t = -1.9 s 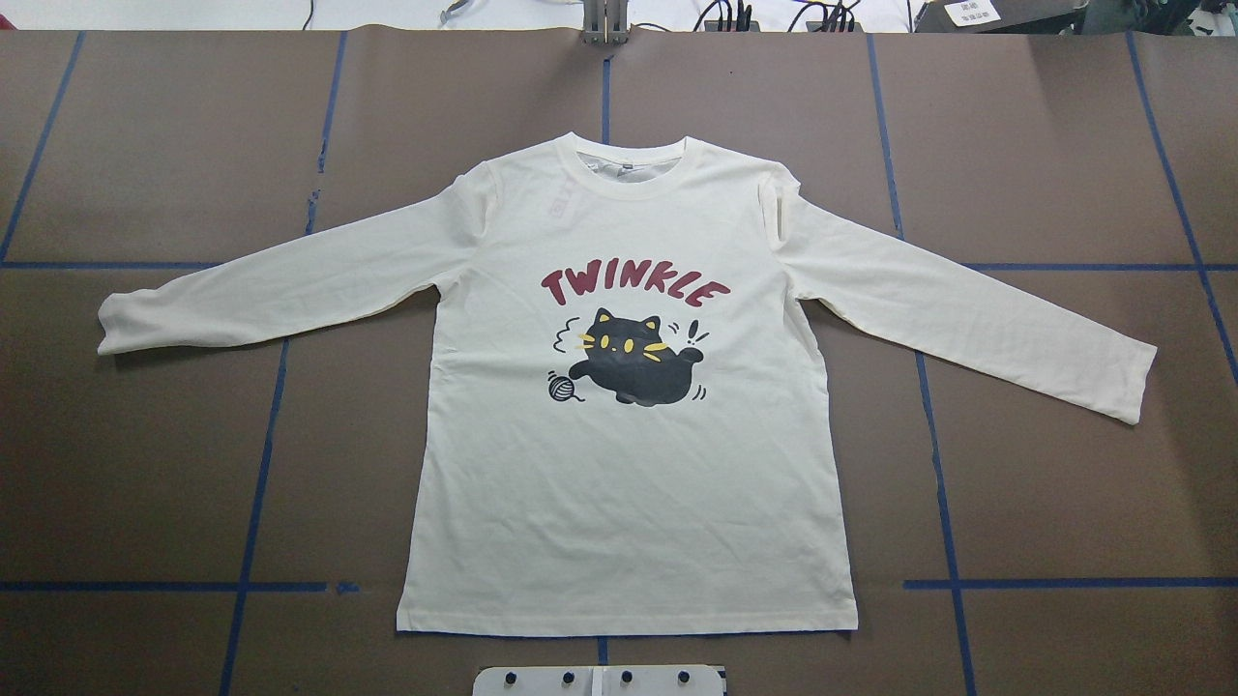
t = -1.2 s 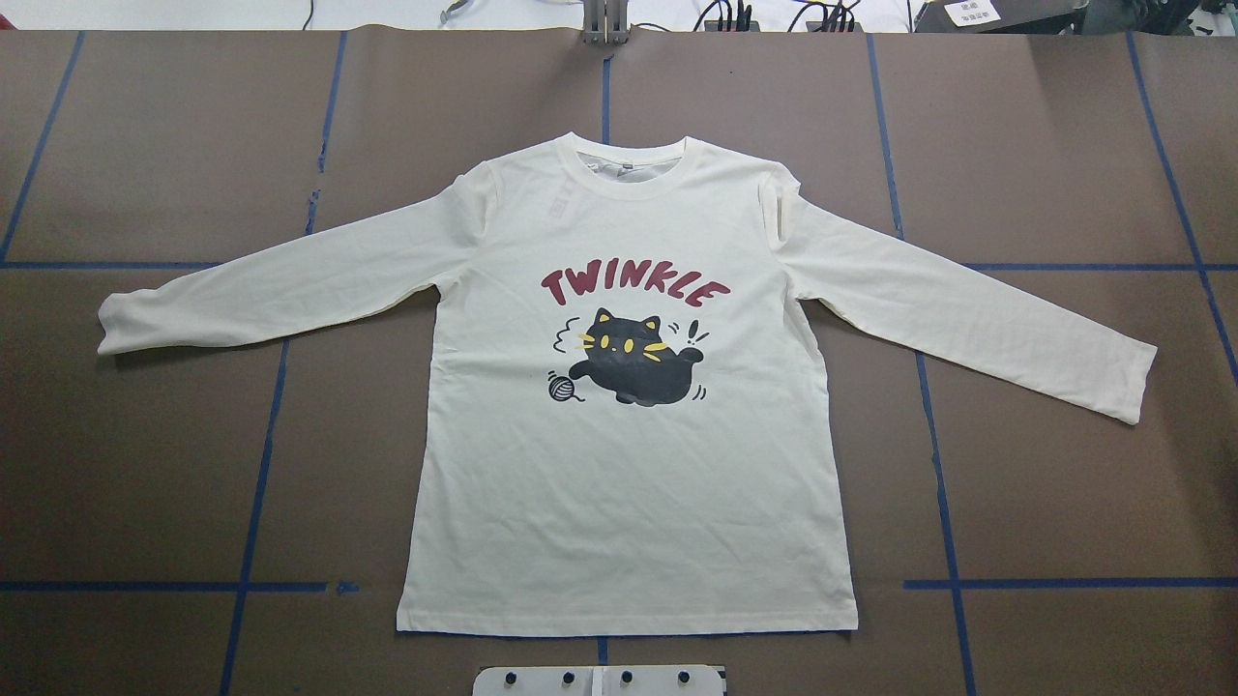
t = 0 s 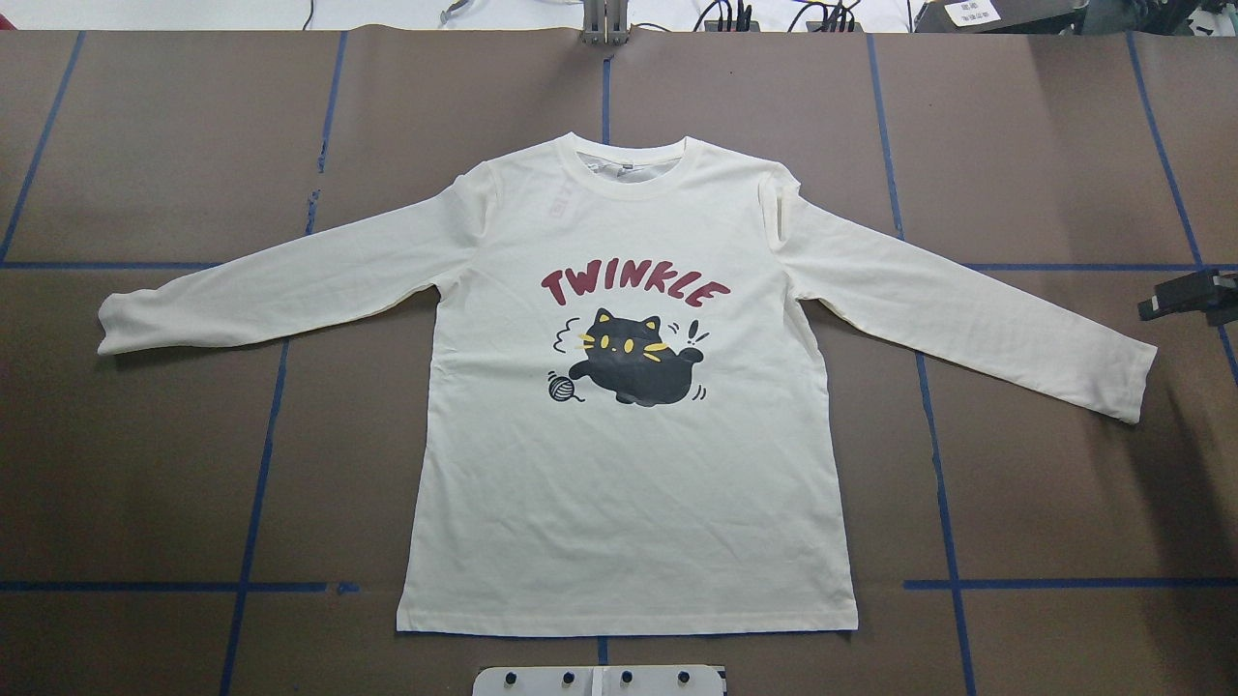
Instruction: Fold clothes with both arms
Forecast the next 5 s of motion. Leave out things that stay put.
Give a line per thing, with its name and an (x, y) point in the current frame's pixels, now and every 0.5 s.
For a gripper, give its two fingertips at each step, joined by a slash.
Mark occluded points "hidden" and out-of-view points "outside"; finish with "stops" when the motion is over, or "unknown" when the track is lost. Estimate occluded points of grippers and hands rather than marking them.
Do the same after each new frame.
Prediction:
white long-sleeve cat shirt: (627, 381) (627, 381) (627, 381) (627, 381) (627, 381) (627, 381) (625, 381) (619, 380) (612, 379) (603, 380) (594, 381)
robot's right gripper: (1123, 332)/(1186, 336) (1112, 369)/(1175, 371) (1109, 393)/(1173, 395) (1105, 390)/(1161, 391) (1110, 389)/(1147, 389) (1116, 389)/(1141, 390) (1123, 384)/(1126, 384) (1107, 348)/(1109, 348) (953, 223)/(955, 223) (708, 77)/(711, 78) (455, 136)/(458, 136)

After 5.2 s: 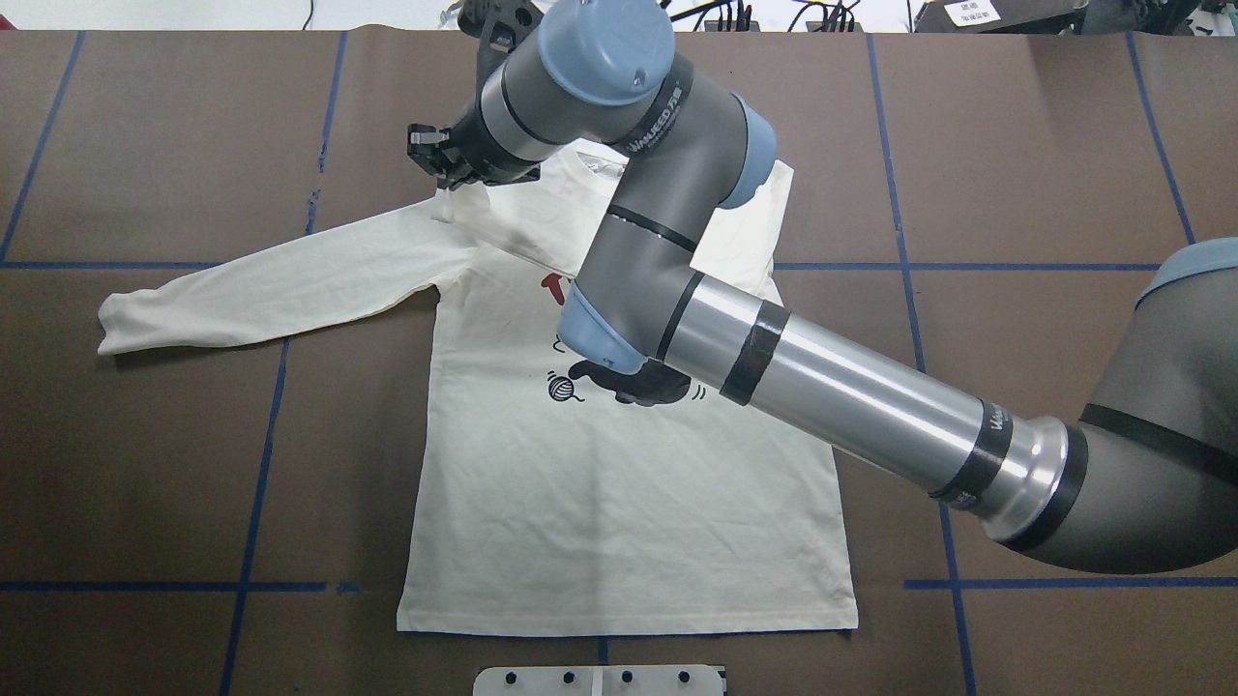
robot's left gripper: outside outside outside outside (22, 291)/(90, 271) (62, 315)/(129, 291) (70, 326)/(136, 303) (72, 330)/(139, 308) (90, 330)/(141, 314) (113, 325)/(131, 319) (133, 316)/(134, 316)
robot's right gripper: (446, 181)/(449, 181) (449, 223)/(456, 224) (388, 235)/(448, 241) (529, 192)/(610, 201) (804, 193)/(885, 187) (910, 207)/(989, 198) (920, 213)/(999, 204) stops

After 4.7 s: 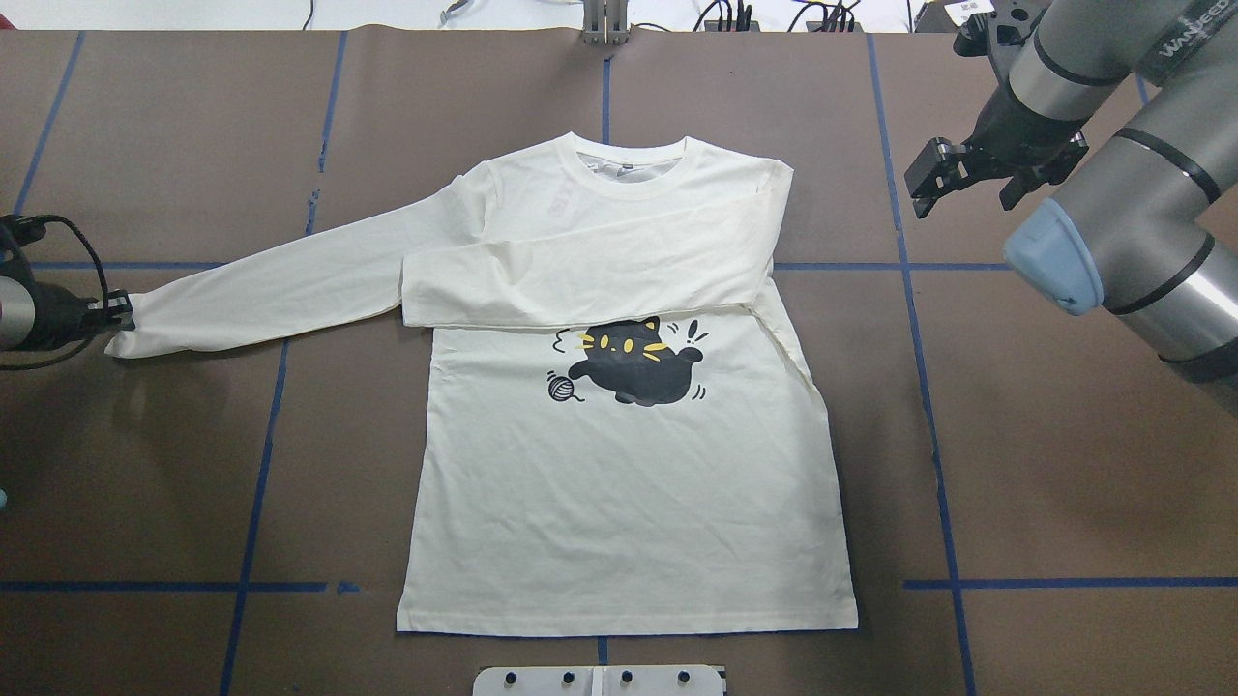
white long-sleeve cat shirt: (588, 385) (592, 385) (601, 386) (609, 387) (617, 388) (624, 389) stops
robot's left gripper: (121, 321)/(126, 320) (148, 307)/(149, 306) (266, 224)/(268, 223) (324, 174)/(326, 173) (403, 152)/(404, 151) (567, 117)/(568, 115) (696, 102)/(696, 100) (744, 178)/(745, 177) (766, 265)/(790, 228) (679, 297)/(732, 242) (510, 319)/(579, 281)
robot's right gripper: (919, 213)/(998, 205) (936, 225)/(1015, 217) (1019, 277)/(1095, 269) (1062, 300)/(1137, 293) (1064, 301)/(1138, 294) (1064, 302)/(1139, 296) (1066, 305)/(1141, 299) (1064, 305)/(1138, 299) (1047, 292)/(1121, 286) (983, 287)/(1056, 287) (869, 346)/(941, 358)

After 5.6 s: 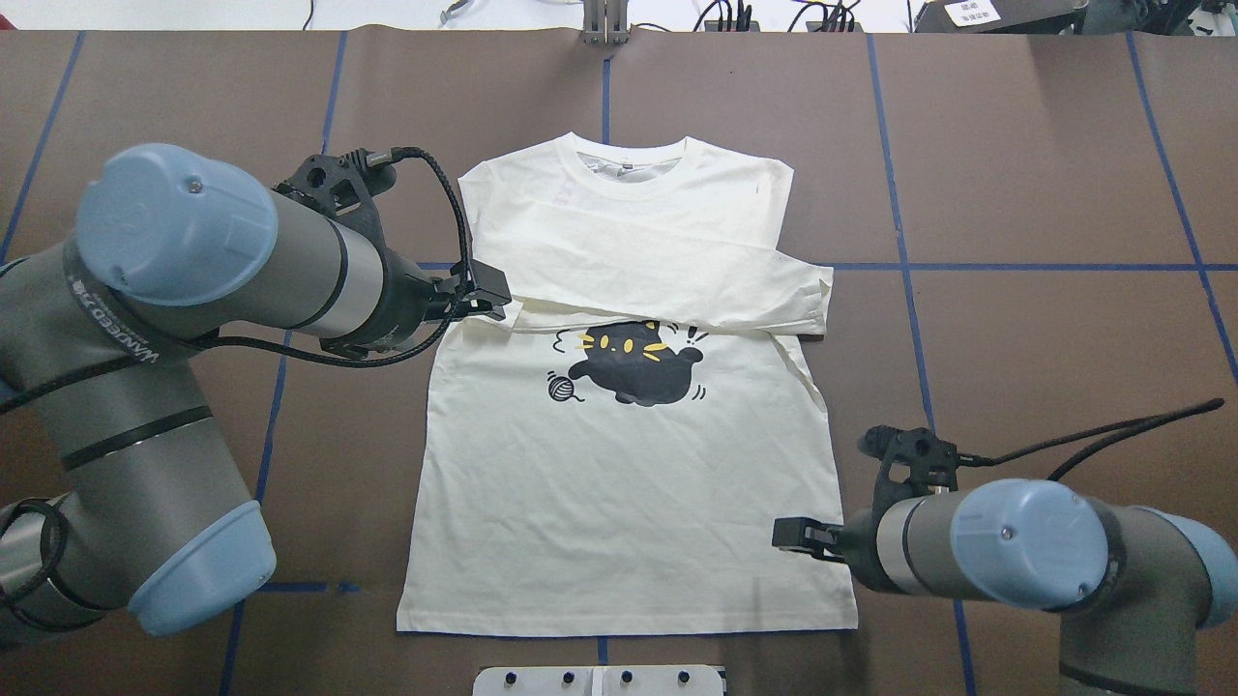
robot's left gripper: (414, 339)/(496, 310) (412, 337)/(494, 308) (415, 336)/(497, 308) (416, 337)/(498, 309) (415, 338)/(497, 310) (411, 378)/(490, 347) (422, 551)/(495, 514) (385, 610)/(449, 578) (382, 625)/(441, 597) (386, 621)/(436, 597) (408, 607)/(418, 602)
robot's right gripper: (786, 537)/(861, 555) (784, 585)/(859, 603) (803, 587)/(878, 605) (813, 591)/(874, 606) (833, 598)/(846, 602) (827, 594)/(829, 594) (812, 587)/(814, 588) (810, 584)/(812, 584) (811, 580)/(813, 580) (813, 572)/(815, 573) (820, 566)/(822, 567)

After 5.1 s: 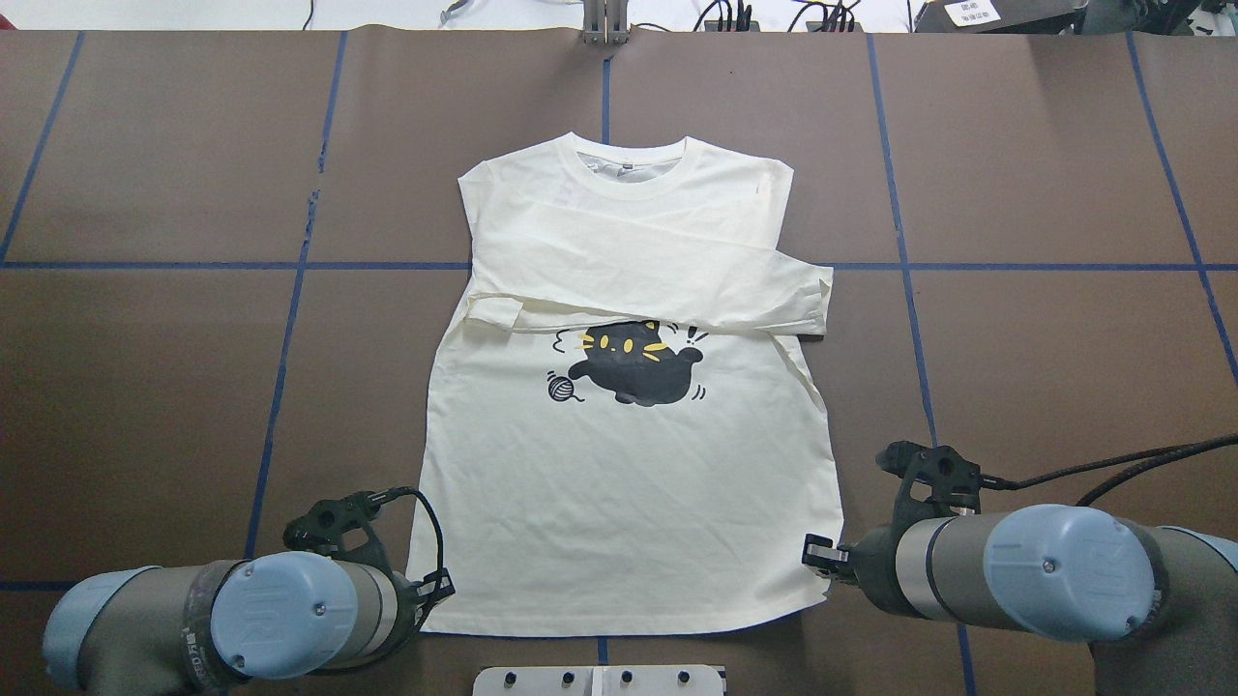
white long-sleeve cat shirt: (629, 392) (629, 392) (631, 462) (640, 529) (637, 472) (634, 416) (629, 387) (625, 375) stops
robot's left gripper: (410, 606)/(416, 603) (410, 606)/(412, 605) (390, 680)/(392, 679) outside (366, 633)/(369, 633) (375, 439)/(378, 438) (381, 308)/(384, 307) (409, 269)/(411, 268) (424, 265)/(426, 264) (412, 269)/(459, 244) (395, 265)/(463, 229)
robot's right gripper: (821, 565)/(823, 566) (823, 579)/(824, 579) (879, 673)/(881, 673) outside (858, 551)/(860, 552) (867, 391)/(869, 392) (841, 284)/(843, 285) (820, 254)/(821, 254) (800, 254)/(803, 255) (781, 243)/(829, 264) (810, 324)/(879, 351)

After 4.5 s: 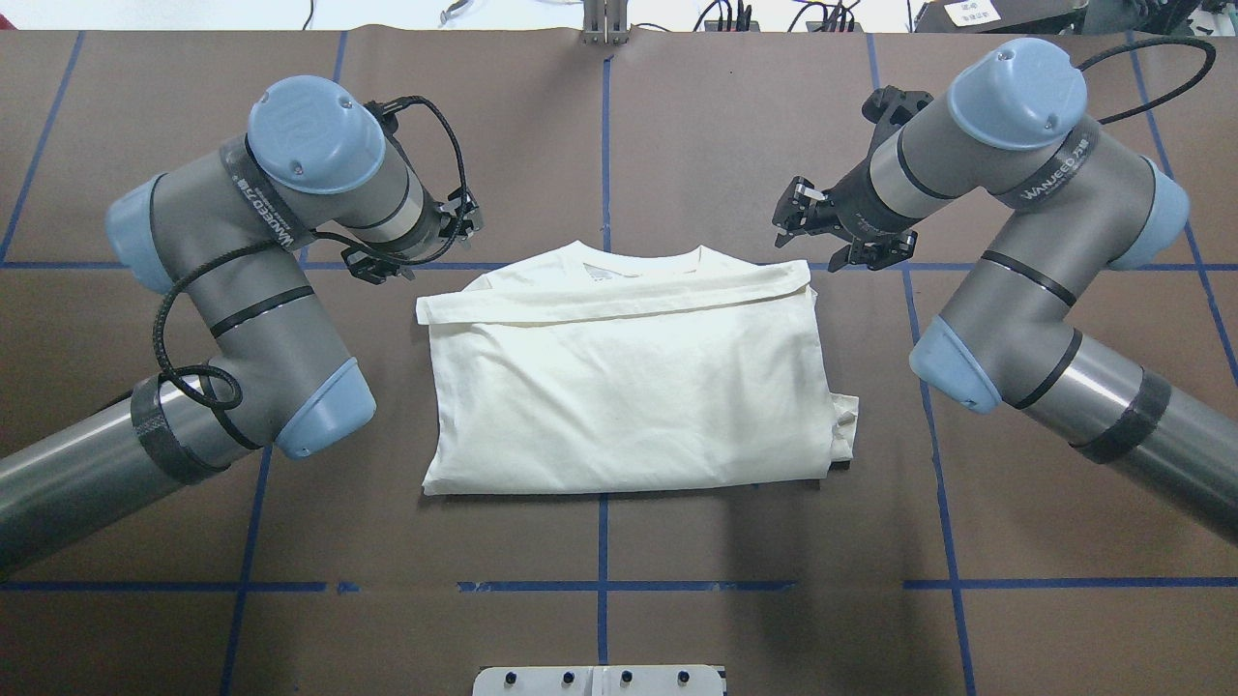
white long-sleeve cat shirt: (629, 375) (629, 375) (629, 375) (629, 375) (629, 375) (629, 375) (629, 375) (674, 414) (702, 463) (702, 475) (702, 478)
robot's left gripper: (410, 268)/(459, 243) (395, 265)/(463, 229) (391, 267)/(459, 230) (389, 264)/(457, 228) (393, 264)/(461, 228) (390, 265)/(457, 230) (390, 266)/(457, 230) (391, 265)/(459, 230) (394, 266)/(462, 230) (429, 331)/(497, 294) (452, 462)/(508, 422)
robot's right gripper: (781, 243)/(830, 265) (811, 330)/(880, 357) (788, 431)/(856, 447) (779, 465)/(841, 477) (792, 456)/(848, 469) (820, 467)/(829, 469) (825, 474)/(825, 474) (871, 555)/(871, 555) (870, 661)/(870, 661) (809, 626)/(859, 635) (770, 466)/(846, 495)

